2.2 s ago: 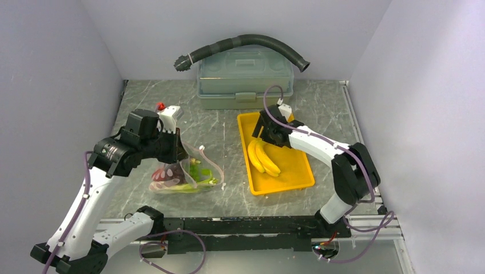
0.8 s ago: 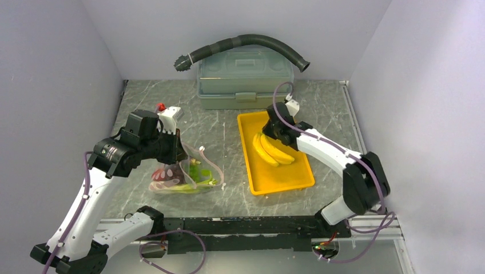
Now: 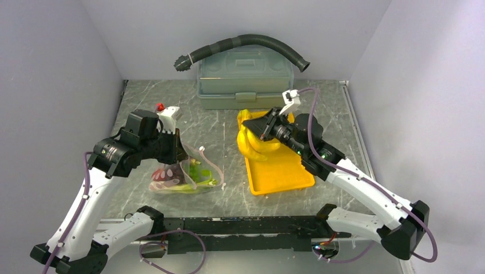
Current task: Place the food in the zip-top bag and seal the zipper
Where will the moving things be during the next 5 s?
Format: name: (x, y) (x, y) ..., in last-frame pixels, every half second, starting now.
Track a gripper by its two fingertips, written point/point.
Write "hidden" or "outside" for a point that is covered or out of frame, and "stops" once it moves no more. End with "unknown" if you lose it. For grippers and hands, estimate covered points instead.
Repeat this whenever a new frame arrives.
yellow banana bunch: (255, 141) (233, 154) (210, 168) (193, 179) (193, 186) (194, 192) (196, 189) (199, 182) (199, 180) (196, 176) (196, 176)
clear zip-top bag with produce: (186, 173) (188, 175) (189, 177) (190, 178) (192, 182) (194, 184) (196, 184) (198, 181) stops
robot's right gripper: (245, 122)/(246, 122) (216, 142)/(217, 141) (199, 159)/(199, 158) (181, 170)/(180, 169) (182, 176)/(181, 176) (186, 185)/(185, 185) (185, 185)/(184, 185) (193, 181)/(187, 172) (198, 177)/(198, 161) (199, 210)/(199, 193) (196, 222)/(198, 205)

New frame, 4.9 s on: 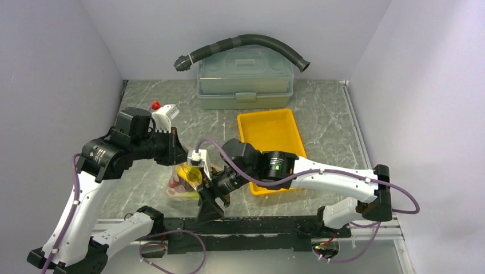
yellow banana bunch: (196, 176) (196, 176) (196, 175) (196, 175) (194, 174) (193, 174) (189, 176) (191, 176) (191, 177) (175, 176) (179, 176)
clear zip-top bag with produce: (196, 178) (196, 178) (197, 177) (196, 176) (196, 176) (195, 176) (193, 176) (194, 176) (194, 177) (178, 176) (182, 176)
robot's right gripper: (196, 222)/(198, 205) (194, 218)/(195, 202) (218, 140)/(222, 137) (210, 143)/(214, 139) (201, 166)/(205, 158) (202, 174)/(208, 163) (201, 183)/(206, 172) (205, 171)/(205, 170) (204, 173)/(204, 172) (190, 177)/(190, 176) (192, 181)/(196, 174)

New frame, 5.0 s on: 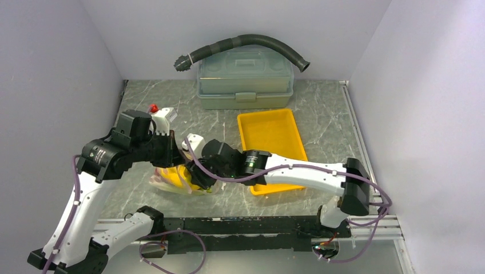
yellow banana bunch: (180, 176) (188, 182) (196, 188) (200, 199) (203, 210) (204, 213) (204, 205) (204, 197) (204, 189) (206, 182) (203, 168)
clear zip-top bag with produce: (183, 176) (192, 180) (198, 185) (201, 195) (203, 206) (205, 210) (207, 203) (209, 197) (209, 189) (206, 179) (200, 167)
robot's left gripper: (185, 161)/(185, 161) (188, 162)/(188, 162) (193, 167)/(193, 167) (200, 180)/(200, 180) (198, 193)/(198, 193) (198, 195)/(198, 195) (197, 192)/(198, 194) (188, 180)/(196, 189) (170, 181)/(186, 188) (177, 176)/(177, 176) (172, 161)/(172, 161)
robot's right gripper: (192, 181)/(197, 174) (201, 173)/(209, 160) (219, 175)/(225, 157) (232, 191)/(231, 171) (224, 202)/(218, 182) (213, 200)/(210, 191) (217, 196)/(217, 196) (225, 184)/(225, 184) (228, 175)/(228, 175) (232, 169)/(232, 169) (236, 153)/(236, 153)

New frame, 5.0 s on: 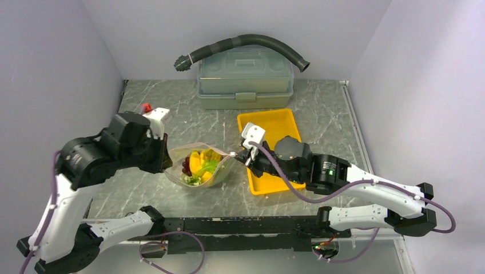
yellow banana bunch: (203, 166) (205, 173) (204, 178) (204, 182) (203, 185) (203, 185) (203, 186) (205, 186) (204, 187) (199, 188) (197, 192)
clear zip-top bag with produce: (199, 166) (202, 173) (203, 176) (203, 178) (203, 181) (205, 182) (207, 182) (209, 183) (208, 184) (202, 185) (201, 189)
robot's left gripper: (172, 163)/(172, 163) (166, 162)/(175, 163) (175, 153)/(187, 160) (202, 156)/(209, 167) (215, 154)/(219, 168) (221, 154)/(224, 167) (224, 160)/(225, 167) (225, 163)/(225, 165) (222, 163)/(222, 164) (207, 165)/(208, 166) (198, 168)/(199, 170)
robot's right gripper: (236, 155)/(236, 154) (231, 159)/(231, 159) (231, 168)/(231, 168) (228, 171)/(228, 171) (225, 167)/(225, 167) (224, 166)/(224, 166) (225, 166)/(225, 166) (226, 167)/(226, 166) (237, 161)/(237, 161) (243, 152)/(243, 152) (239, 155)/(242, 147)

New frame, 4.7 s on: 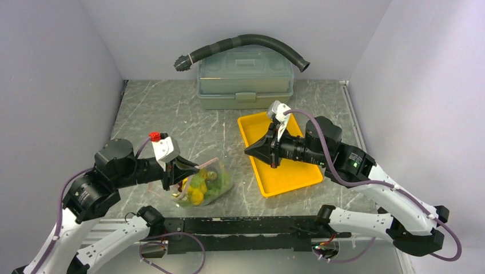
yellow banana bunch: (196, 188) (198, 193) (202, 194) (206, 194) (208, 191) (210, 187) (208, 187) (202, 187) (209, 186) (214, 186) (214, 187)
clear zip-top bag with produce: (200, 185) (202, 190) (207, 191) (211, 191) (213, 188) (216, 186) (213, 186) (206, 187) (209, 186) (213, 185) (214, 186)
robot's left gripper: (199, 167)/(199, 168) (201, 169)/(202, 170) (207, 172)/(207, 173) (209, 171)/(210, 172) (209, 168)/(209, 169) (201, 166)/(202, 168) (190, 167)/(191, 169) (179, 167)/(180, 169) (161, 162)/(161, 162) (161, 159)/(163, 163) (163, 162)/(171, 168)
robot's right gripper: (245, 150)/(245, 150) (234, 163)/(237, 148) (223, 171)/(223, 154) (216, 176)/(215, 168) (219, 171)/(219, 171) (230, 164)/(230, 164) (234, 164)/(235, 164) (235, 168)/(235, 168) (238, 170)/(238, 169) stops

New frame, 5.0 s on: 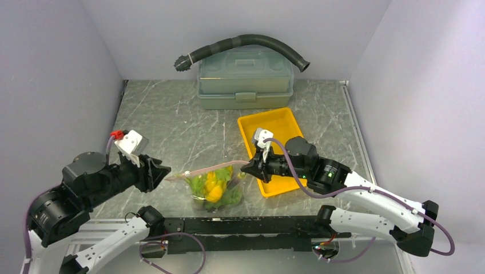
yellow banana bunch: (214, 187) (214, 188) (216, 189) (217, 191) stops
robot's left gripper: (162, 161)/(171, 167) (164, 182)/(174, 190) (169, 180)/(179, 189) (174, 172)/(185, 181) (189, 182)/(190, 184) (193, 184)/(193, 184) (196, 183)/(196, 183) (196, 184)/(196, 184) (193, 175)/(195, 183) (167, 158)/(179, 185) (167, 158)/(177, 182)
robot's right gripper: (241, 168)/(242, 168) (242, 169)/(242, 169) (244, 171)/(244, 171) (246, 174)/(246, 174) (247, 175)/(247, 175) (244, 172)/(248, 156) (225, 178)/(224, 158) (213, 183)/(211, 172) (209, 176)/(209, 176) (211, 170)/(211, 170) (208, 174)/(208, 173)

